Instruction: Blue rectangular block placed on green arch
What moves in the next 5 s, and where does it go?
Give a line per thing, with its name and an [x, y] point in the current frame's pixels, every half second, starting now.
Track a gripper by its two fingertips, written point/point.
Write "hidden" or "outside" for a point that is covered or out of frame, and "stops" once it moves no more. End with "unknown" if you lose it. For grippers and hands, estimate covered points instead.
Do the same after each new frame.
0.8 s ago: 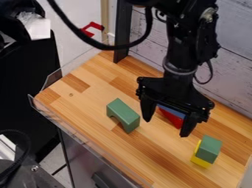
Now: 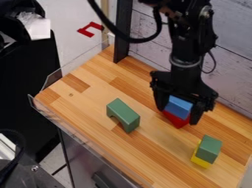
blue rectangular block: [176, 104] [176, 104] [176, 104] [176, 104] [176, 104] [176, 104] [175, 104] [172, 105] [172, 105] [144, 107] [135, 108]
black robot gripper: [161, 110]/[193, 124] [161, 111]/[189, 115] [162, 112]/[185, 105] [162, 112]/[180, 96] [167, 110]/[183, 93] [173, 109]/[188, 92] [166, 115]/[181, 97] [165, 116]/[176, 101] [165, 115]/[176, 102] [135, 117]/[154, 104] [126, 117]/[146, 105]

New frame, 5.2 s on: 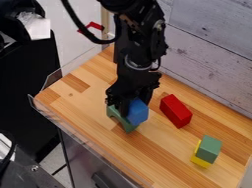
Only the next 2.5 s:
blue rectangular block: [133, 108] [135, 106] [132, 106] [130, 106] [127, 106] [126, 108]
black robot gripper: [124, 117]/[144, 105] [127, 115]/[146, 103] [124, 116]/[143, 103] [122, 116]/[140, 104] [119, 118]/[138, 104] [115, 120]/[138, 104]

